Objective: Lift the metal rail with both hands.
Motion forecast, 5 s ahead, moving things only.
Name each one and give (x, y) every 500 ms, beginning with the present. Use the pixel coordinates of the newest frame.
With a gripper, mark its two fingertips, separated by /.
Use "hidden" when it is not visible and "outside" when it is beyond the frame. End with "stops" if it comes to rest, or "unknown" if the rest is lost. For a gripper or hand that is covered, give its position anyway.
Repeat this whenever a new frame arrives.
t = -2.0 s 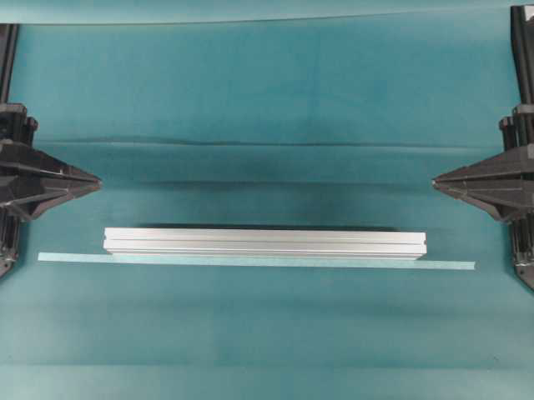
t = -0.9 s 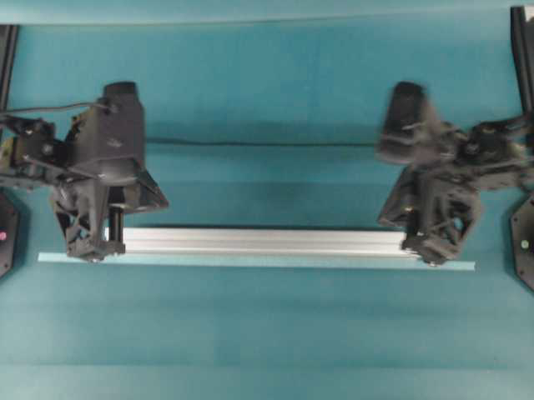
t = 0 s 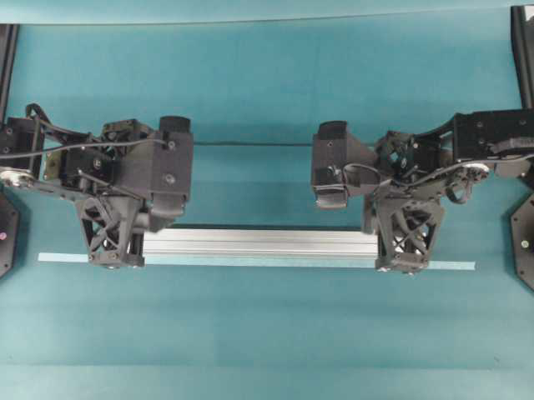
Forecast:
silver metal rail: (264, 243) (264, 243) (264, 243) (264, 243) (264, 243) (265, 243) (265, 244) (265, 242) (264, 237) (264, 233) (266, 221)
robot's left gripper: (188, 207)/(186, 227) (193, 203)/(185, 262) (198, 208)/(191, 264) (194, 212)/(187, 266) (192, 211)/(187, 263) (195, 219)/(191, 269) (196, 219)/(192, 269) (192, 236)/(191, 255) (191, 236)/(191, 255) (187, 227)/(187, 246) (185, 214)/(185, 235)
robot's right gripper: (362, 243)/(362, 224) (363, 269)/(366, 215) (346, 267)/(348, 214) (348, 271)/(349, 219) (346, 274)/(346, 223) (345, 276)/(345, 226) (345, 275)/(346, 226) (349, 265)/(349, 242) (350, 264)/(349, 242) (352, 254)/(353, 231) (363, 241)/(363, 216)

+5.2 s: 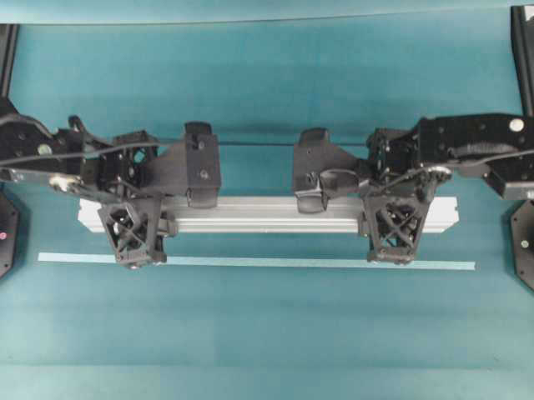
silver metal rail: (268, 215) (270, 202) (273, 185) (267, 165) (268, 149) (270, 145) (269, 145) (267, 157) (265, 182) (260, 200) (260, 213)
robot's left gripper: (185, 205)/(186, 227) (185, 194)/(186, 217) (182, 181)/(184, 205) (177, 159)/(178, 186) (179, 142)/(181, 170) (185, 139)/(187, 167) (185, 139)/(187, 167) (182, 150)/(184, 177) (182, 173)/(183, 197) (178, 191)/(179, 213) (181, 202)/(182, 223)
robot's right gripper: (366, 236)/(366, 210) (373, 225)/(373, 198) (381, 209)/(381, 180) (379, 193)/(379, 162) (380, 180)/(381, 147) (380, 180)/(381, 146) (379, 179)/(380, 146) (376, 190)/(377, 159) (365, 209)/(366, 181) (356, 224)/(358, 198) (351, 233)/(352, 208)

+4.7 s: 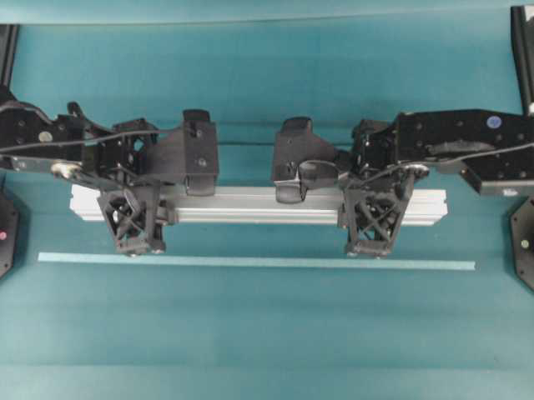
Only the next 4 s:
silver metal rail: (259, 205) (261, 218) (263, 231) (265, 241) (264, 245) stops
robot's left gripper: (178, 195)/(178, 217) (183, 209)/(184, 230) (187, 224)/(188, 244) (190, 231)/(190, 251) (190, 237)/(191, 256) (194, 237)/(195, 256) (196, 236)/(195, 255) (195, 236)/(195, 256) (196, 221)/(194, 269)
robot's right gripper: (354, 228)/(355, 202) (351, 238)/(352, 214) (348, 248)/(349, 225) (348, 259)/(349, 236) (348, 264)/(348, 241) (349, 263)/(349, 240) (347, 263)/(347, 240) (344, 262)/(345, 240) (347, 275)/(351, 227)

